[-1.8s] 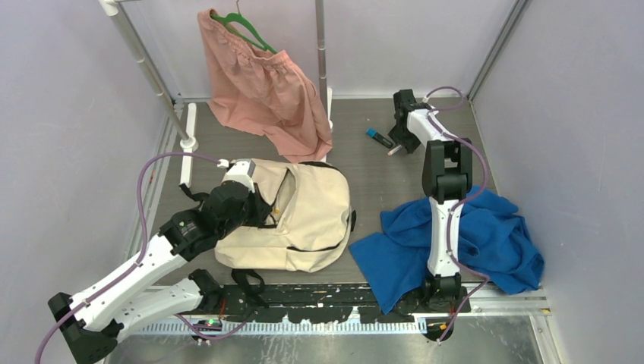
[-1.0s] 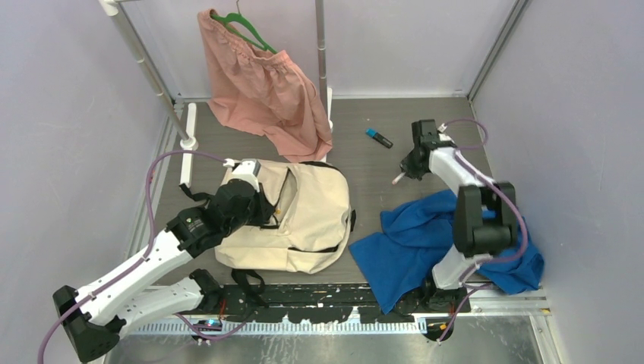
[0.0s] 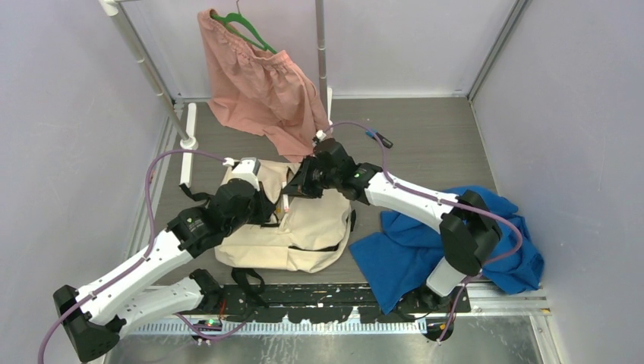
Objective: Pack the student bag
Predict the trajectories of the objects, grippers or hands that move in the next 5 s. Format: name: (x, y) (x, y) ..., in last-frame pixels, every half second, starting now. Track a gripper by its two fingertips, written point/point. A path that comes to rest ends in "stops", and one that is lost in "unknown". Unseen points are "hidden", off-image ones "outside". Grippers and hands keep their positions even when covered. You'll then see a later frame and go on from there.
black marker with blue cap: (379, 138) (379, 138) hidden hidden (379, 138) hidden hidden hidden (312, 178) (288, 188) (285, 191)
robot's right gripper: (285, 191)/(287, 192) (290, 193)/(292, 194) (286, 184)/(300, 189) (359, 148)/(373, 149) (370, 153)/(396, 151) (372, 142)/(396, 143) (379, 141)/(386, 142) (367, 161)/(376, 162) (304, 184)/(311, 187) (285, 193)/(292, 196) (277, 187)/(284, 190)

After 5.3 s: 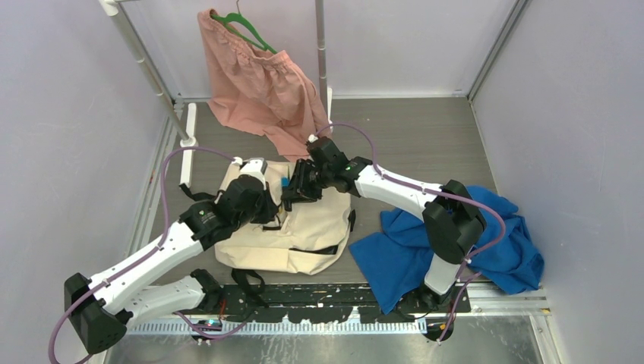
black marker with blue cap: (287, 195) (288, 199) (288, 203) (295, 214) (297, 221) (289, 214) (290, 193) (289, 188) (287, 189) hidden hidden
robot's right gripper: (283, 198)/(290, 201) (284, 204)/(291, 206) (284, 209)/(292, 210) (292, 219)/(299, 220) (294, 228)/(301, 227) (287, 220)/(295, 220) (286, 198)/(293, 199) (285, 192)/(293, 193) (284, 192)/(291, 193) (267, 195)/(282, 198) (279, 190)/(295, 192)

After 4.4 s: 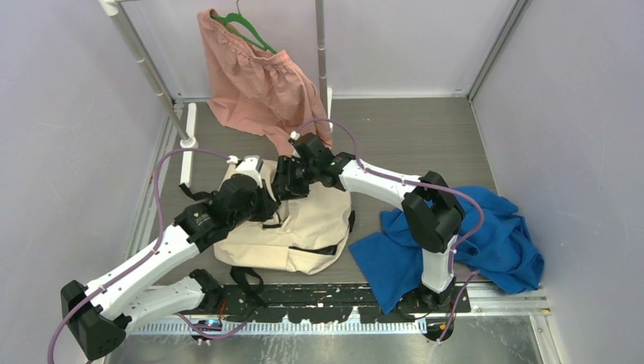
robot's left gripper: (277, 205)/(277, 205) (276, 204)/(277, 204) (282, 208)/(298, 208) (265, 208)/(283, 212) (250, 212)/(269, 217) (250, 216)/(268, 214) (275, 216)/(292, 219) (294, 219)/(307, 228) (297, 222)/(309, 232) (300, 228)/(304, 231) (300, 225)/(301, 225)
robot's right gripper: (268, 196)/(280, 198) (276, 192)/(292, 194) (304, 197)/(321, 198) (302, 210)/(313, 209) (310, 241)/(320, 240) (330, 228)/(339, 230) (352, 197)/(364, 201) (334, 207)/(345, 211) (333, 207)/(345, 211) (332, 208)/(344, 212) (327, 212)/(338, 216)

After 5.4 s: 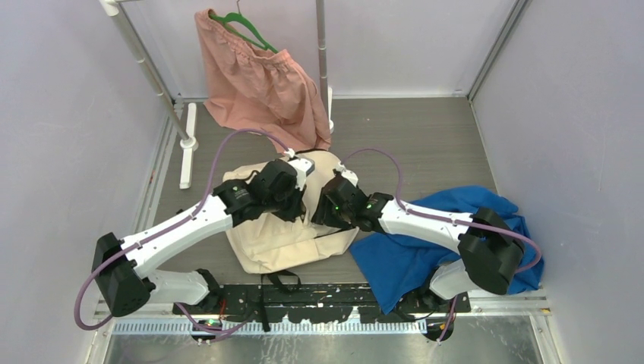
robot's left gripper: (300, 212)/(300, 212) (293, 202)/(294, 202) (286, 194)/(286, 194) (289, 190)/(290, 190) (289, 191)/(290, 191) (281, 165)/(282, 165) (296, 185)/(297, 185) (300, 196)/(301, 196) (296, 197)/(296, 197) (285, 198)/(285, 198) (290, 202)/(290, 202)
robot's right gripper: (313, 219)/(325, 221) (315, 220)/(326, 221) (325, 231)/(336, 232) (293, 211)/(309, 209) (297, 212)/(298, 212) (310, 230)/(311, 229) (315, 228)/(324, 226) (320, 198)/(333, 197) (304, 196)/(318, 194) (312, 193)/(313, 193) (318, 190)/(319, 189)

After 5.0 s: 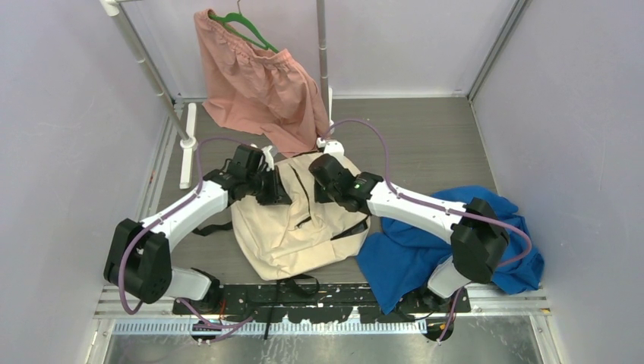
robot's left gripper: (289, 202)/(290, 202) (286, 203)/(287, 203) (288, 202)/(288, 202) (292, 191)/(292, 190) (301, 187)/(302, 186) (305, 185)/(307, 185) (308, 220)/(317, 227) (306, 215)/(314, 224) (310, 218)/(311, 218) (309, 212)/(310, 213) (306, 203)/(307, 204)
robot's right gripper: (319, 190)/(319, 190) (320, 190)/(335, 190) (308, 202)/(319, 200) (323, 195)/(323, 195) (324, 190)/(324, 190) (322, 193)/(324, 192) (325, 203)/(337, 202) (340, 200)/(357, 201) (335, 208)/(353, 210) (316, 221)/(333, 222) (319, 220)/(319, 220)

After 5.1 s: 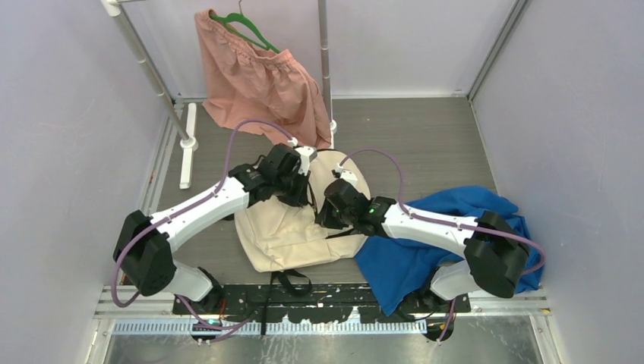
robot's left gripper: (306, 201)/(306, 201) (297, 175)/(297, 175) (289, 155)/(290, 155) (288, 156)/(289, 156) (295, 182)/(312, 187) (300, 240)/(317, 247) (288, 235)/(306, 243) (293, 238)/(309, 250) (277, 222)/(297, 232) (257, 216)/(279, 220) (264, 238)/(269, 239)
robot's right gripper: (319, 220)/(320, 220) (319, 223)/(320, 223) (325, 223)/(326, 223) (325, 225)/(330, 225) (369, 191)/(392, 198) (366, 210)/(366, 210) (346, 207)/(346, 207) (351, 197)/(351, 197) (355, 208)/(360, 209) (363, 180)/(383, 187) (359, 198)/(359, 198)

